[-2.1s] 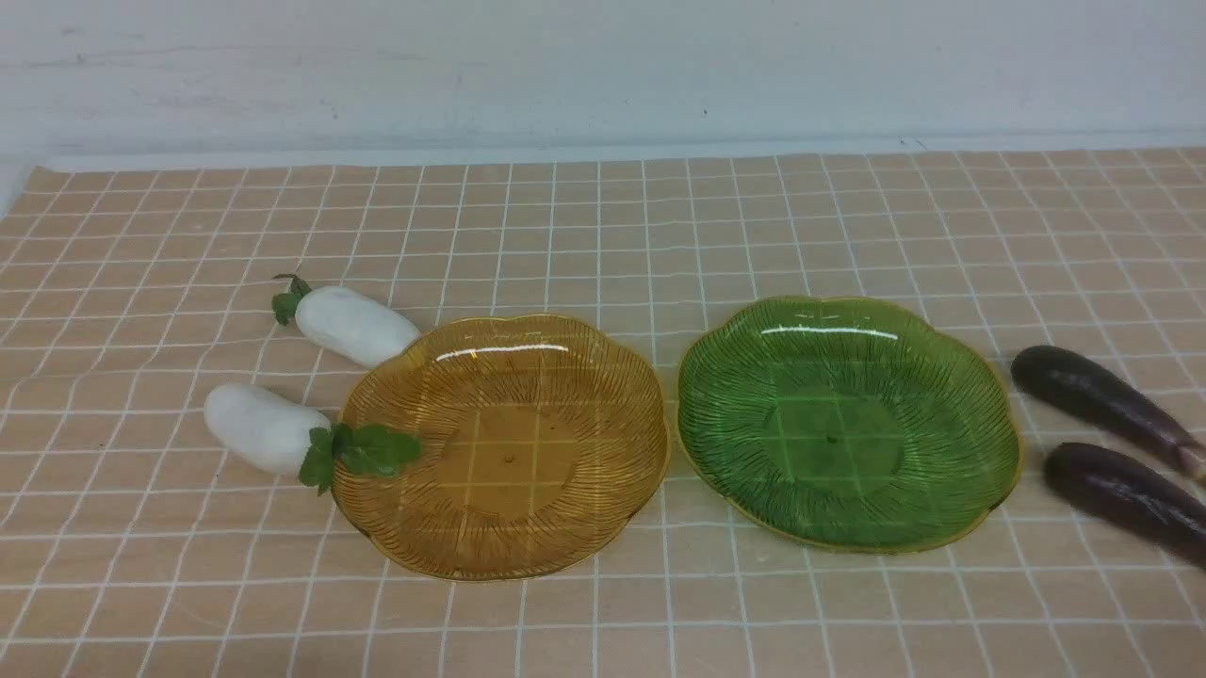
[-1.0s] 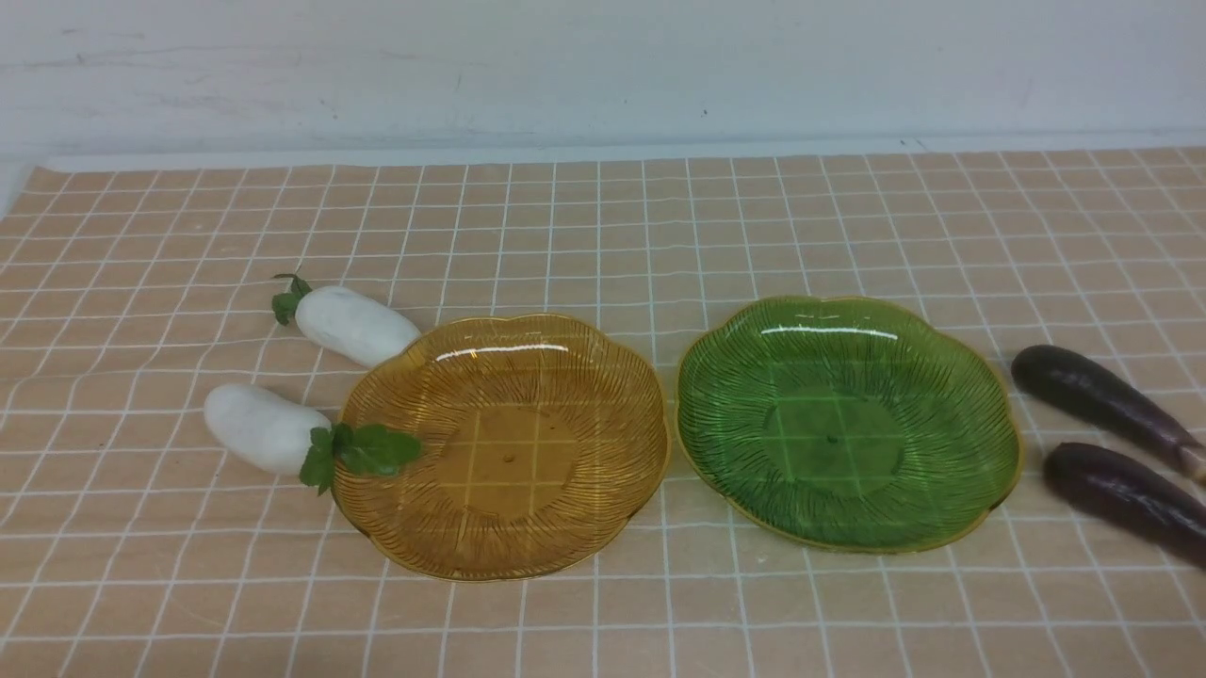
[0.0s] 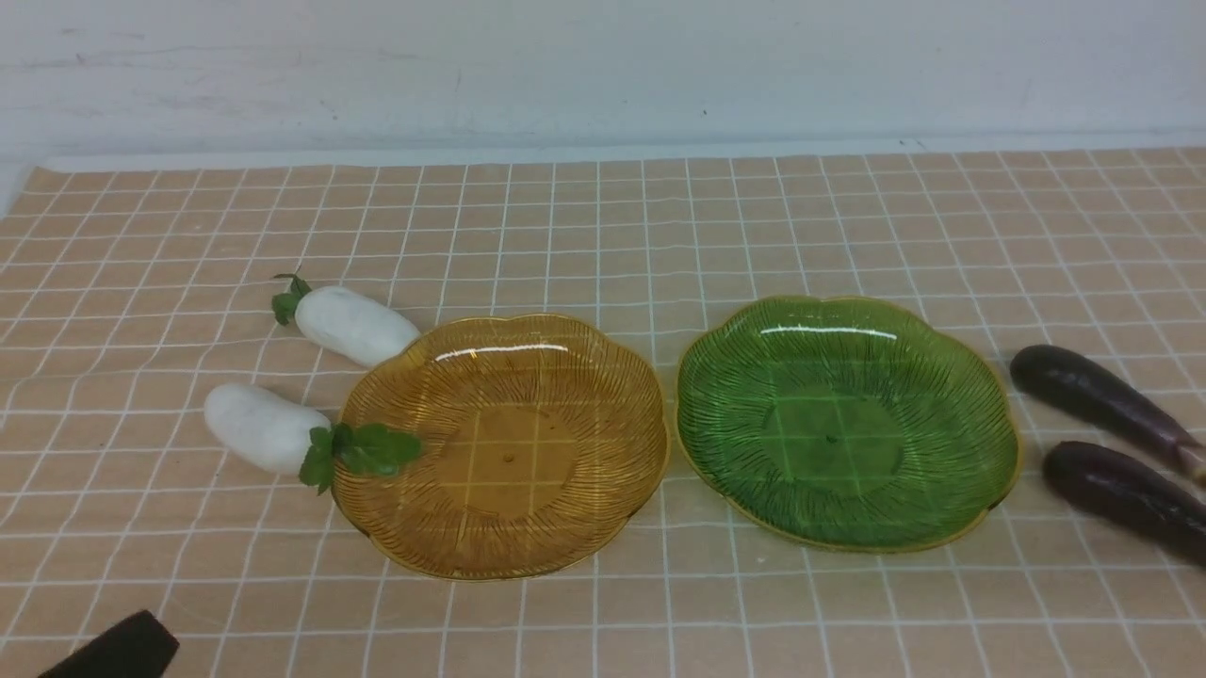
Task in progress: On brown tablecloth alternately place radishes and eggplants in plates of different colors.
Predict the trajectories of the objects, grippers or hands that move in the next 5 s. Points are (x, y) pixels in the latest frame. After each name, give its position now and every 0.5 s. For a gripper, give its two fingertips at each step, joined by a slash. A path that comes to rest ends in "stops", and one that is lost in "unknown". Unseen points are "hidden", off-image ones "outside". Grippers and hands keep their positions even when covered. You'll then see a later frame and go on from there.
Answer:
purple eggplant with green stem: (1134, 499) (1134, 499) (1146, 489) (1165, 466) (1022, 371) (894, 387) (881, 400) (862, 405) stops
purple eggplant with yellowish stem: (1106, 401) (1106, 401) (1106, 401) (1103, 406) (1104, 405) (1106, 401) (1106, 402) (1082, 403) (970, 391) (882, 381) (848, 393)
right gripper: outside (1149, 463)/(1153, 429) (1136, 519)/(1165, 458) (1149, 498)/(1183, 434) (999, 385)/(1056, 360) (963, 385)/(1030, 366) (1083, 392)/(1163, 370) (1068, 437)/(1122, 398) (946, 392)/(1016, 382) (874, 345)/(962, 350) outside

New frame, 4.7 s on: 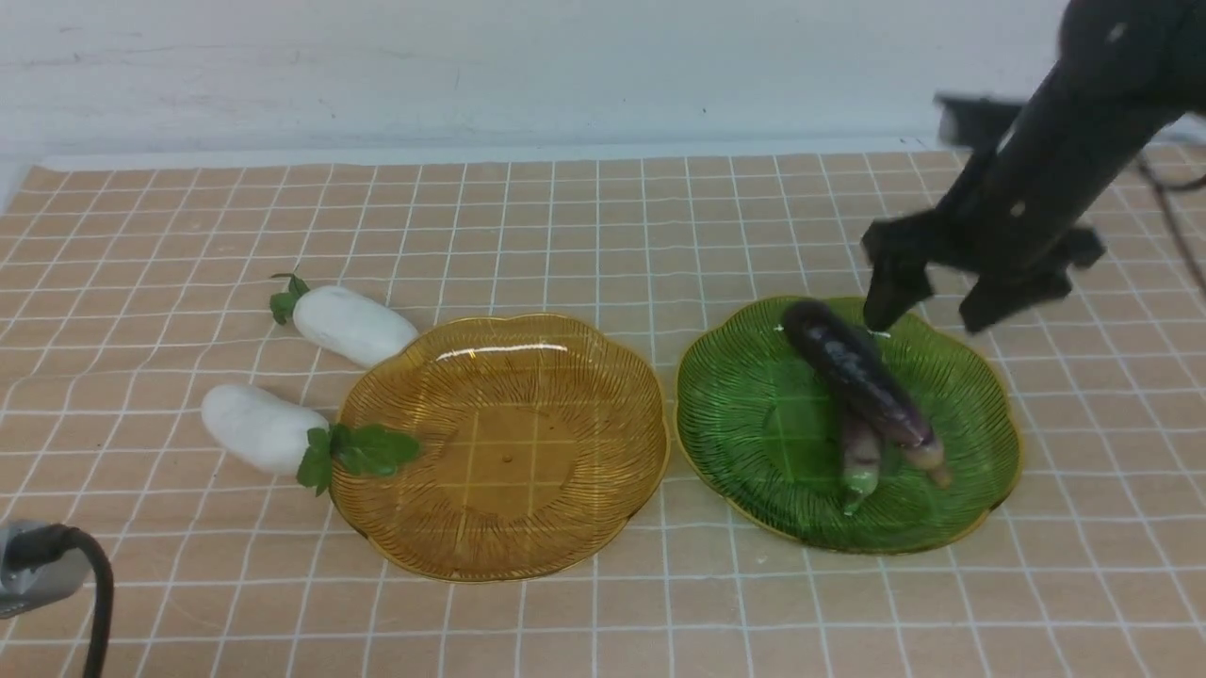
purple eggplant with yellowish stem: (861, 379) (839, 403) (817, 428) (799, 448) stops
white radish with large leaves: (296, 435) (296, 435) (296, 435) (288, 431) (249, 412) (347, 443) (433, 467) (444, 463) stops
white radish with small leaves: (349, 322) (349, 322) (349, 322) (349, 322) (349, 322) (349, 322) (349, 322) (349, 322) (349, 322) (337, 258) (494, 412)
left gripper: outside outside outside (270, 388)/(183, 456) (274, 380)/(191, 428) (369, 391)/(276, 438) (411, 350)/(319, 403) (369, 282)/(295, 339) (367, 305)/(311, 354) (366, 232)/(294, 254) (530, 392)/(452, 403)

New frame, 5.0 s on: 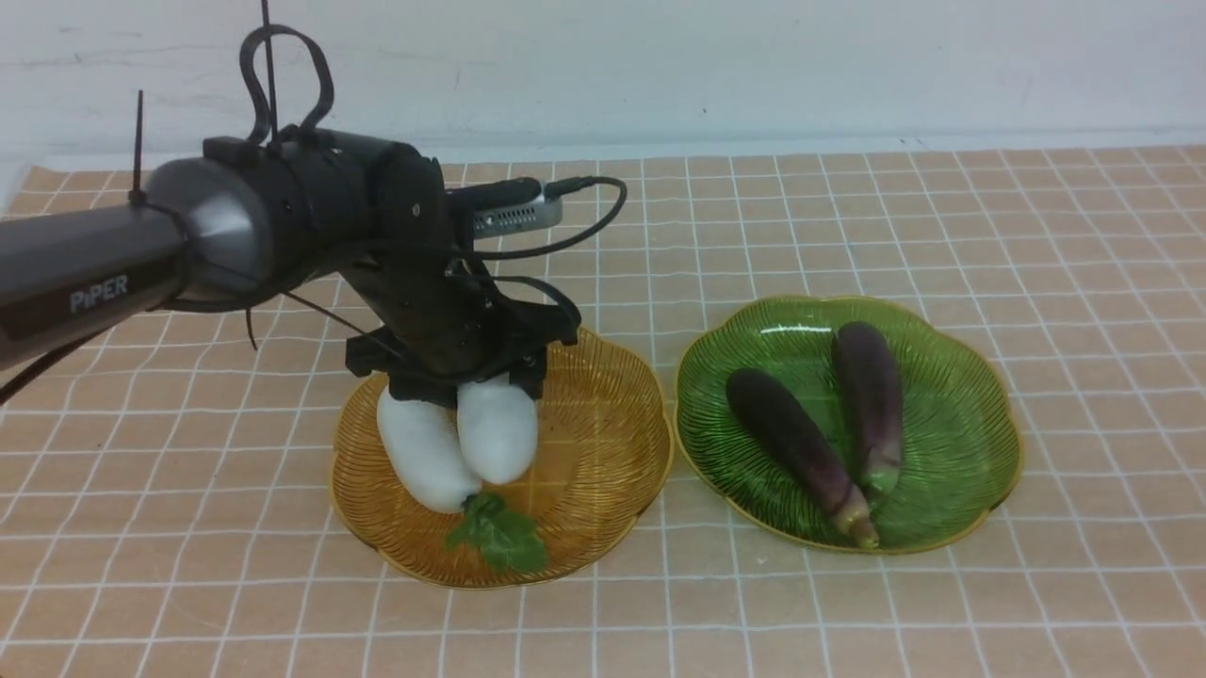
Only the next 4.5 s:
white radish with small leaves: (494, 412) (503, 458) stops
left gripper: (530, 392)/(452, 403) (501, 399)/(465, 403) (484, 369)/(475, 371) (441, 315)/(430, 316) (286, 260)/(275, 260) (92, 518)/(83, 552) (83, 570)/(88, 602) outside outside outside

